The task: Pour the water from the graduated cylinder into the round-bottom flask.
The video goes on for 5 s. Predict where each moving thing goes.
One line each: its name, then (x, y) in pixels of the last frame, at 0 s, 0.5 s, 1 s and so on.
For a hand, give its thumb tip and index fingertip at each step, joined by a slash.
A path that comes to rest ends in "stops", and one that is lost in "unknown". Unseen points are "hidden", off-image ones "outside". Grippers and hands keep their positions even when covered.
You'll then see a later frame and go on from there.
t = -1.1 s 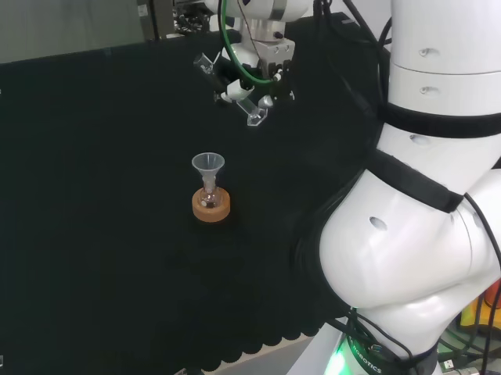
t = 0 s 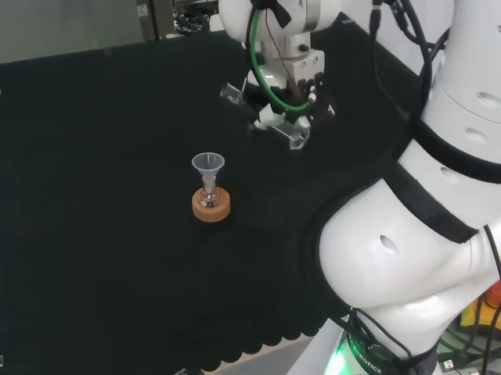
clear graduated cylinder: (264, 113) (273, 131) (278, 145) (274, 146) (273, 147) (269, 146) (266, 148) (265, 148) (265, 147) (267, 145) (266, 143)
robot hand: (253, 128)/(254, 103) (263, 147)/(261, 121) (270, 162)/(265, 136) (267, 163)/(261, 138) (267, 165)/(260, 141) (263, 165)/(255, 141) (261, 167)/(252, 143) (260, 166)/(250, 145) (261, 166)/(251, 145) stops

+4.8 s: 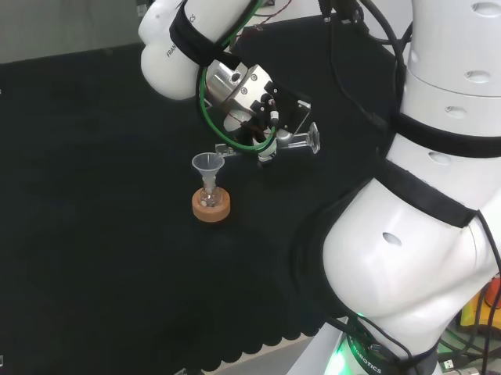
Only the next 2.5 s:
clear graduated cylinder: (266, 145) (265, 141) (264, 139) (262, 137) stops
robot hand: (263, 164)/(251, 143) (262, 162)/(250, 141) (261, 160)/(249, 139) (259, 158)/(247, 137) (257, 157)/(246, 135) (256, 155)/(245, 133)

